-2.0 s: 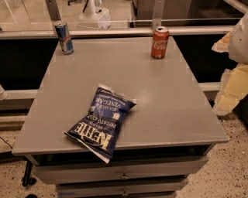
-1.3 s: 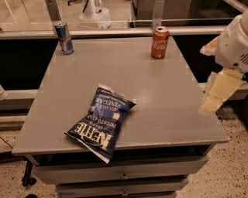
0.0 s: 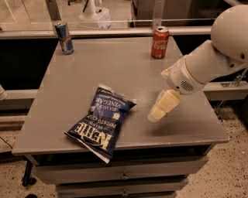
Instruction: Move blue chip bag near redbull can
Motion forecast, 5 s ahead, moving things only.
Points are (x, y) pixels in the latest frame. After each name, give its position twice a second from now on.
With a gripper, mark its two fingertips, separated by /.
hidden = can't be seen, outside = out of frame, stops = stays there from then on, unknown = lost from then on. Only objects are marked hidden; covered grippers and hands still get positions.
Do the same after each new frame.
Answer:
robot gripper with yellow fingers: (152, 118)/(162, 74) (139, 121)/(152, 82) (127, 124)/(141, 92) (124, 118)/(134, 98) (126, 110)/(130, 102) (127, 106)/(129, 103) (127, 107)/(129, 103) (127, 106)/(129, 103) (126, 110)/(131, 100) (123, 117)/(134, 97) (121, 124)/(136, 93)

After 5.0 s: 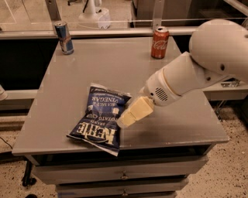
blue chip bag: (102, 117) (102, 117) (102, 117) (102, 117) (102, 117) (101, 111) (102, 106) (110, 99) (125, 82) (123, 77) (117, 62)
robot gripper with yellow fingers: (121, 124)/(136, 93) (114, 118)/(134, 88) (107, 113)/(132, 83) (103, 109)/(122, 89) (99, 105)/(112, 94) (103, 101)/(109, 96) (105, 97)/(109, 94) (114, 88)/(118, 86) (130, 70)/(133, 68) (128, 65)/(131, 63) (124, 51)/(127, 49)

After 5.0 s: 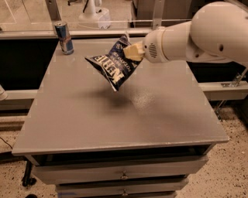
blue chip bag: (117, 62) (110, 50) (101, 44) (91, 41) (82, 39) (78, 42) (74, 44) (74, 49) (76, 56) stops
robot gripper with yellow fingers: (124, 51)/(127, 49) (118, 39)/(120, 37) (109, 34)/(112, 32) (99, 32)/(101, 30) (89, 30)/(91, 28) (85, 33)/(88, 31) (81, 35)/(84, 33) (77, 39)/(83, 35) (68, 45)/(83, 33) (69, 47)/(85, 34) (73, 48)/(88, 36)

